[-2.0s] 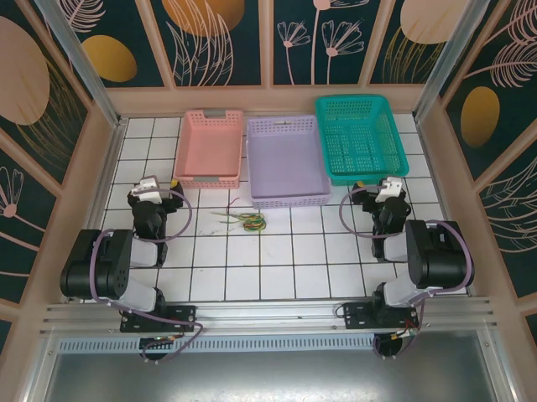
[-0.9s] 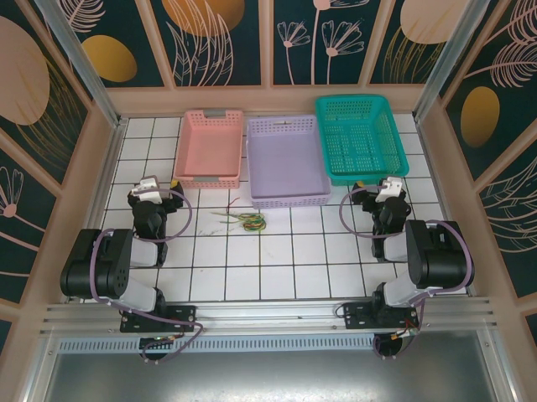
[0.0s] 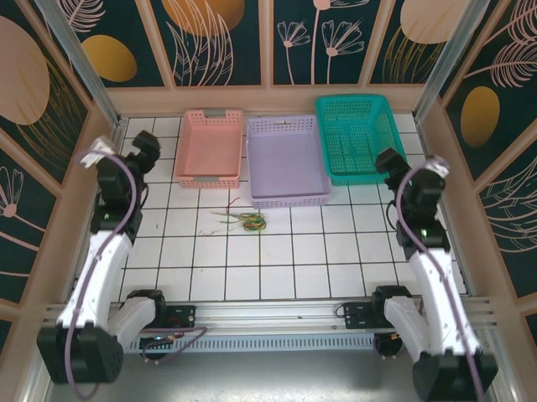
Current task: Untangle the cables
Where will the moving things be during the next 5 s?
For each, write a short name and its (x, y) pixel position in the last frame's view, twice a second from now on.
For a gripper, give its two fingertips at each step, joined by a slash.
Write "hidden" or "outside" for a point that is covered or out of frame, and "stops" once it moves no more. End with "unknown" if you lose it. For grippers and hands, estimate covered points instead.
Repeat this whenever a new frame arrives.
bundle of multicolored cables: (246, 220) (246, 220) (246, 220) (244, 219) (244, 219) (244, 219) (244, 219) (246, 221) (246, 218) (244, 211) (246, 209)
robot's left gripper: (126, 158)/(145, 136) (221, 225)/(237, 210) (225, 232)/(237, 215) (220, 236)/(232, 221) (220, 237)/(231, 221) (232, 231)/(242, 215) (235, 224)/(244, 208) (239, 223)/(244, 214) (238, 219)/(238, 219) (236, 206)/(236, 205) (239, 204)/(239, 203)
robot's right gripper: (389, 153)/(409, 174) (272, 216)/(292, 215) (257, 231)/(274, 233) (250, 229)/(259, 230) (255, 231)/(255, 231) (265, 219)/(275, 221) (274, 218)/(285, 221) (277, 218)/(288, 221) (276, 223)/(287, 226) (258, 232)/(273, 226) (250, 215)/(264, 211)

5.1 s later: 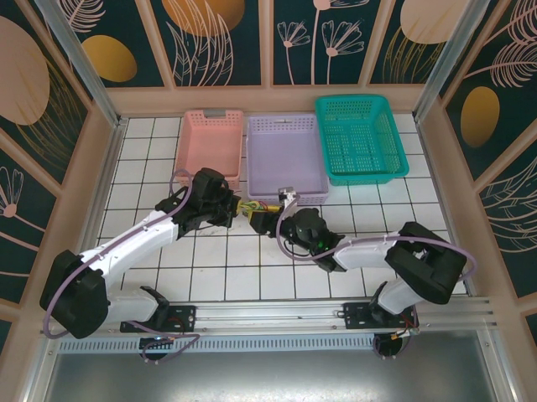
bundle of multicolored cables: (247, 209) (244, 206) (251, 207) (251, 211) (252, 211) (253, 209) (260, 200) (261, 198) (261, 195) (259, 193) (256, 193)
robot's left gripper: (239, 204)/(239, 204) (236, 202)/(236, 201) (240, 209)/(247, 189) (245, 213)/(253, 195) (251, 211)/(256, 200) (252, 202)/(252, 200) (259, 196)/(259, 194) (258, 194)/(258, 192) (259, 193)/(259, 191) (255, 184)/(256, 182) (255, 184)/(256, 182)
robot's right gripper: (250, 211)/(262, 208) (250, 206)/(251, 206) (258, 205)/(260, 205) (256, 210)/(258, 210) (257, 209)/(259, 209) (255, 208)/(259, 208) (255, 209)/(262, 208) (261, 214)/(271, 212) (260, 206)/(267, 205) (260, 204)/(261, 204) (258, 226)/(258, 226)

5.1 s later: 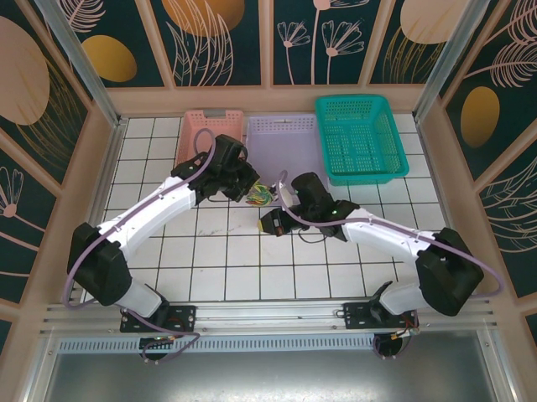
bundle of multicolored cables: (256, 193) (261, 183) (261, 179) (260, 178) (259, 181) (266, 185) (271, 186) (270, 188) (268, 189) (268, 189) (261, 187)
robot's left gripper: (255, 182)/(256, 180) (257, 174)/(258, 172) (258, 173)/(258, 171) (256, 173)/(256, 171) (255, 177)/(256, 175) (253, 179)/(254, 177) (257, 187)/(264, 164) (265, 195)/(274, 170) (270, 192)/(275, 179) (267, 183)/(267, 181) (258, 180)/(260, 179)
robot's right gripper: (259, 226)/(259, 226) (270, 233)/(281, 227) (260, 194)/(274, 188) (261, 184)/(262, 183) (262, 195)/(263, 195) (262, 205)/(263, 205) (275, 203)/(276, 202) (269, 203)/(270, 203) (268, 201)/(269, 201) (267, 204)/(269, 203) (260, 208)/(261, 207)

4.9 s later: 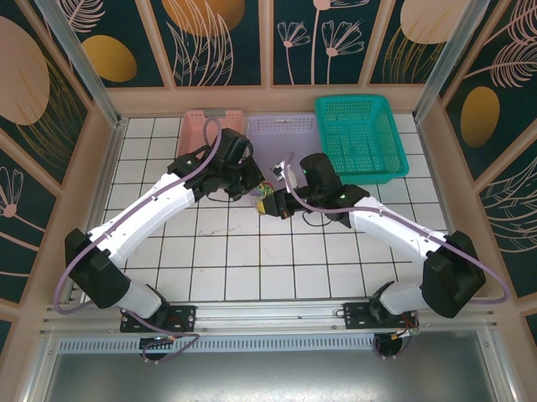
bundle of multicolored cables: (261, 188) (260, 183) (259, 168) (256, 163) (256, 160) (261, 163) (267, 169) (273, 174) (279, 176) (285, 178) (287, 178)
robot's left gripper: (258, 179)/(259, 178) (258, 173)/(259, 172) (252, 163)/(252, 161) (247, 160)/(246, 159) (244, 159)/(243, 157) (250, 172)/(246, 152) (268, 172)/(269, 150) (264, 183)/(270, 168) (272, 181)/(278, 168) (276, 191)/(284, 177) (280, 192)/(288, 180)
robot's right gripper: (260, 208)/(261, 207) (270, 212)/(280, 210) (284, 175)/(283, 198) (267, 147)/(257, 171) (269, 153)/(267, 157) (292, 144)/(291, 146) (276, 147)/(277, 148) (273, 160)/(275, 160) (280, 159)/(281, 159) (287, 162)/(288, 162) (285, 162)/(286, 162)

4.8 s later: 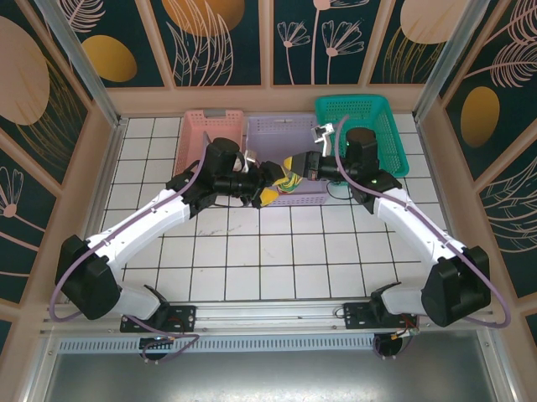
bundle of multicolored cables: (286, 178) (289, 177) (290, 175) (283, 191) (286, 190) (284, 183) (282, 182) (284, 182) (286, 181) (286, 183) (283, 187)
robot's left gripper: (278, 194)/(287, 179) (285, 187)/(291, 177) (287, 183)/(289, 179) (282, 198)/(283, 194) (277, 196)/(278, 185) (269, 185)/(275, 158) (279, 196)/(288, 173) (282, 199)/(291, 176) (284, 201)/(295, 173) (293, 187)/(295, 177) (292, 189)/(292, 187)
robot's right gripper: (285, 163)/(286, 163) (287, 160)/(288, 160) (290, 158)/(291, 158) (286, 184)/(288, 184) (288, 184)/(291, 183) (293, 175)/(294, 174) (287, 172)/(288, 170) (294, 169)/(296, 168) (296, 168)/(297, 167) (294, 165)/(296, 164) (297, 175)/(299, 174)

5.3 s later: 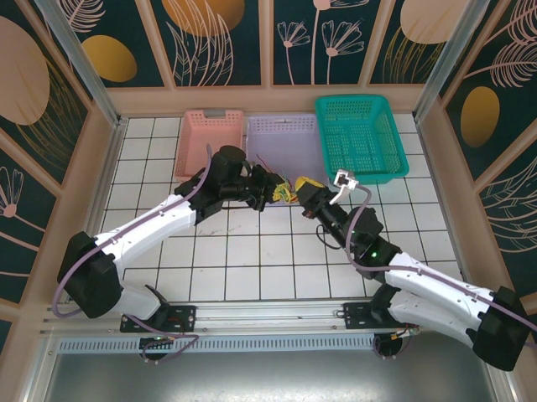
bundle of multicolored cables: (281, 189) (268, 166) (260, 150) (261, 154) (264, 162) (267, 169) (253, 181) (226, 196) (230, 199) (245, 190) (257, 181)
purple plastic basket: (286, 159) (286, 159) (286, 159) (286, 159) (286, 159) (286, 159) (286, 157) (285, 154) (281, 136) stops
robot's left gripper: (285, 186)/(286, 184) (268, 155)/(268, 153) (258, 153)/(259, 152) (266, 148)/(267, 146) (270, 151)/(271, 149) (275, 169)/(276, 167) (243, 156)/(245, 154) (209, 187)/(210, 185) (224, 193)/(225, 192) (247, 192)/(248, 191) (262, 182)/(263, 182)
robot's right gripper: (299, 180)/(300, 180) (291, 173)/(303, 178) (272, 174)/(299, 167) (272, 162)/(294, 153) (277, 166)/(279, 165) (285, 184)/(286, 185) (291, 169)/(300, 176) (291, 212)/(296, 213) (273, 179)/(284, 182) (265, 198)/(280, 201) (261, 207)/(272, 213)

